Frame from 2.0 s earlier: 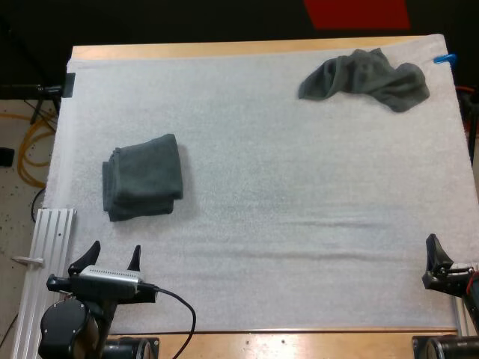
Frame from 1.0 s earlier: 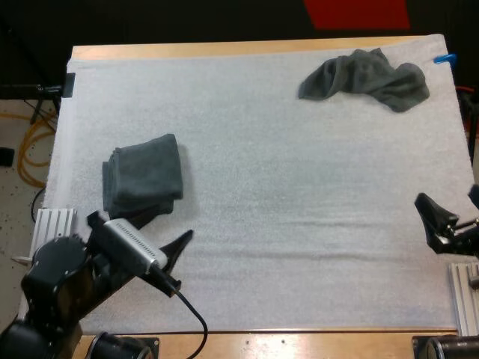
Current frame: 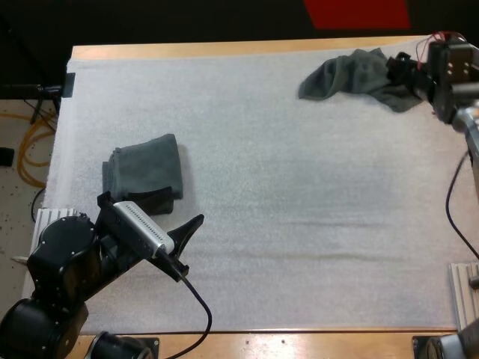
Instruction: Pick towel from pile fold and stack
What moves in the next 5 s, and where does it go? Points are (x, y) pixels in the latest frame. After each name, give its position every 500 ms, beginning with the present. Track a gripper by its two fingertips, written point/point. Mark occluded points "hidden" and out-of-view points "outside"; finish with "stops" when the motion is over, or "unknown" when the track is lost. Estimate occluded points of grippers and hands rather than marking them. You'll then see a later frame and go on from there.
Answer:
dark gray towel: (366, 79) (366, 79) (366, 79) (372, 75) (359, 136) (345, 197) (342, 209) (341, 209) (345, 205) (439, 151) (340, 197)
robot's left gripper: (171, 195)/(200, 218) (171, 195)/(200, 218) (171, 193)/(200, 216) (171, 191)/(200, 214) (170, 183)/(199, 207) (170, 180)/(199, 204) (176, 188)/(203, 212) (177, 205)/(204, 227) stops
robot's right gripper: (401, 66)/(445, 73) (395, 69)/(431, 85) (415, 70)/(416, 71) (432, 42)/(432, 42) outside (412, 107)/(412, 107) (378, 185)/(378, 185) (351, 200)/(380, 191) (369, 184)/(369, 184) (446, 121)/(447, 121) (329, 165)/(329, 165)

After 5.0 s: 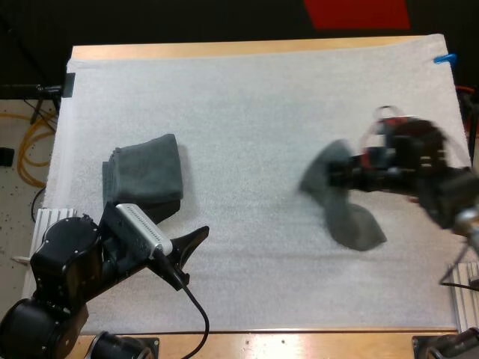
dark gray towel: (340, 197) (296, 209) (253, 221) (253, 221) (253, 221) (262, 200) (305, 191) (305, 191) (305, 191) (300, 187) (229, 202)
robot's left gripper: (180, 208)/(205, 230) (180, 208)/(205, 230) (179, 211)/(205, 232) (178, 226)/(203, 246) (177, 235)/(202, 253) (177, 235)/(202, 253) (216, 226)/(238, 243) (263, 216)/(286, 227) (276, 209)/(297, 217) (281, 211)/(281, 212) (253, 196)/(254, 196)
robot's right gripper: (329, 165)/(329, 165) (230, 187)/(245, 165) (278, 202)/(302, 175) (314, 245)/(337, 222) (310, 241)/(321, 232) (346, 164)/(346, 164) (384, 174)/(384, 174) (384, 183)/(384, 183) (383, 183)/(384, 183) (387, 173)/(387, 173) (381, 169)/(381, 169)

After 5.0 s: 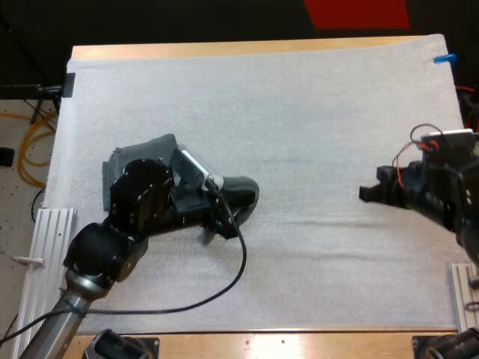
dark gray towel: (229, 202) (248, 199) (274, 168) (245, 221) (237, 232) (236, 233) (236, 233) (235, 233) (249, 213) (278, 200) (303, 192)
robot's left gripper: (253, 196)/(254, 196) (264, 180)/(265, 181) (290, 189)/(290, 189) (229, 267)/(229, 267) (212, 277)/(212, 277) (211, 278)/(211, 278) (211, 279)/(211, 279) (211, 279)/(211, 279) (228, 244)/(229, 244) (253, 195)/(253, 195) (276, 220)/(276, 220)
robot's right gripper: (381, 169)/(381, 169) (355, 189)/(355, 189) (381, 186)/(381, 186) (363, 210)/(363, 210) (327, 206)/(327, 206) (295, 205)/(315, 188) (287, 219)/(300, 208) (293, 221)/(295, 219) (294, 185)/(295, 184) (329, 160)/(330, 159) (368, 191)/(369, 190)

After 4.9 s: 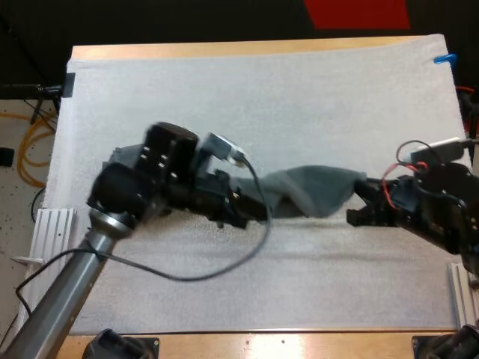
dark gray towel: (305, 191) (296, 195) (288, 199) (282, 191) (277, 181) (275, 175) (274, 171) stops
robot's left gripper: (271, 212)/(271, 212) (274, 246)/(275, 247) (274, 198)/(274, 198) (259, 160)/(259, 160) (256, 147)/(257, 146) (261, 106)/(267, 102) (231, 81)/(246, 90) (188, 158)/(216, 172) (189, 218)/(216, 227) (189, 221)/(216, 230) (190, 222)/(217, 231)
robot's right gripper: (361, 182)/(363, 181) (388, 219)/(389, 219) (353, 182)/(354, 181) (343, 140)/(344, 139) (346, 123)/(348, 122) (340, 92)/(375, 86) (365, 106)/(405, 94) (351, 174)/(388, 161) (337, 229)/(369, 224) (313, 220)/(337, 222) (329, 224)/(329, 224)

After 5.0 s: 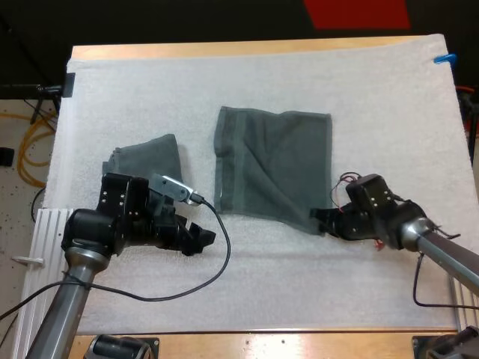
dark gray towel: (274, 168) (274, 168) (274, 168) (275, 168) (278, 170) (281, 172) (281, 172) (282, 177) (280, 200) (276, 198) (275, 188)
robot's left gripper: (190, 222)/(217, 231) (217, 216)/(246, 224) (213, 213)/(242, 221) (207, 213)/(237, 222) (209, 213)/(239, 222) (226, 211)/(254, 215) (234, 204)/(254, 206) (236, 212)/(237, 212) (229, 253)/(229, 253) (235, 229)/(235, 229) (227, 194)/(227, 194)
robot's right gripper: (329, 224)/(329, 224) (357, 227)/(357, 227) (325, 229)/(348, 228) (318, 225)/(331, 226) (338, 228)/(339, 228) (349, 224)/(349, 224) (349, 224)/(349, 224) (350, 220)/(350, 220) (358, 232)/(358, 232) (341, 213)/(341, 213) (334, 176)/(334, 176)

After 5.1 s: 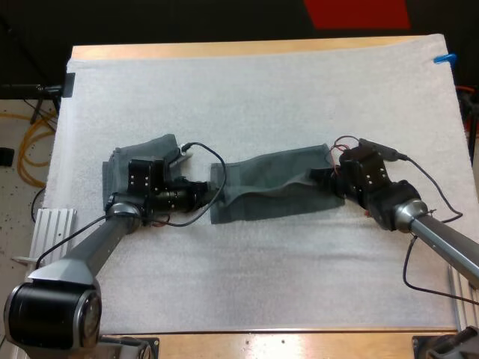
dark gray towel: (275, 186) (275, 184) (274, 183) (274, 181) (274, 181) (274, 181) (274, 181) (281, 183) (329, 185) (351, 185) (336, 187)
robot's left gripper: (225, 189)/(226, 189) (221, 185)/(221, 185) (215, 166)/(229, 159) (201, 136)/(220, 135) (179, 165)/(206, 168) (176, 180)/(204, 182) stops
robot's right gripper: (333, 171)/(333, 171) (339, 166)/(339, 166) (311, 147)/(338, 147) (328, 120)/(358, 111) (343, 150)/(373, 139) (338, 166)/(361, 163) (322, 167)/(341, 169) (329, 176)/(330, 176) (398, 167)/(399, 166) (357, 170)/(358, 169) (319, 179)/(329, 175)

